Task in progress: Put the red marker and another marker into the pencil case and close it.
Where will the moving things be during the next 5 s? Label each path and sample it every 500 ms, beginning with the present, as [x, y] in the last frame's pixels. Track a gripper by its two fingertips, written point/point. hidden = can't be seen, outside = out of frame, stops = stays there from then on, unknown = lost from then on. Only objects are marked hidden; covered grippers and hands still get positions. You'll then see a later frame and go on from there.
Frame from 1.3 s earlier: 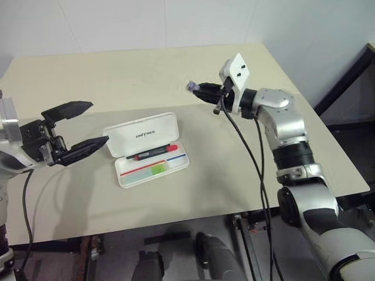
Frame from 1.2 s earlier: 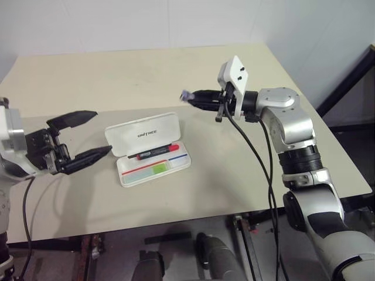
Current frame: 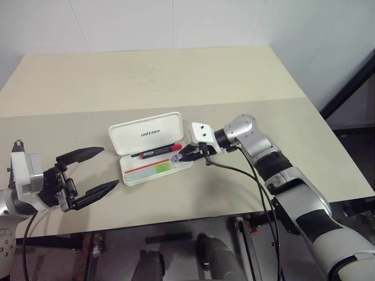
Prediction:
small blue and white eraser: [178, 158] [183, 160] [185, 160] [189, 160] [190, 159] [191, 159] [191, 159] hidden hidden hidden hidden
white pencil case: [151, 149] [152, 149] [153, 149] [157, 148] [158, 147] [159, 146] [160, 150] [164, 155] [167, 160] stops
left gripper: [104, 149]/[119, 181] [97, 138]/[115, 169] [85, 125]/[107, 152] [67, 108]/[93, 126] [81, 109]/[90, 115] [109, 118]/[111, 119] [133, 126]/[135, 128] [149, 139]/[150, 141] [159, 154]/[159, 155] [162, 157]/[162, 159] [150, 154]/[151, 167]
right gripper: [179, 153]/[178, 160] [177, 143]/[180, 162] [180, 130]/[183, 159] [203, 117]/[199, 148] [206, 132]/[204, 165] [208, 133]/[204, 166] [212, 138]/[208, 171] [215, 144]/[211, 176] [218, 148]/[214, 180] [219, 150]/[216, 183] [224, 147]/[220, 177]

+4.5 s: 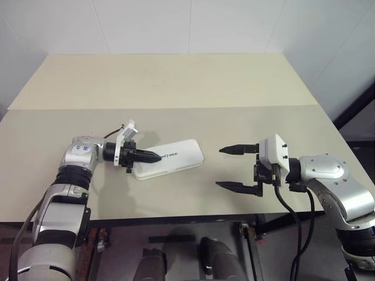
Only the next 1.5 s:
left gripper: [162, 157]/[162, 159] [150, 154]/[151, 167] [139, 151]/[140, 175] [117, 149]/[120, 181]
right gripper: [219, 150]/[216, 183] [224, 147]/[220, 177] [229, 144]/[225, 172] [236, 139]/[231, 166]

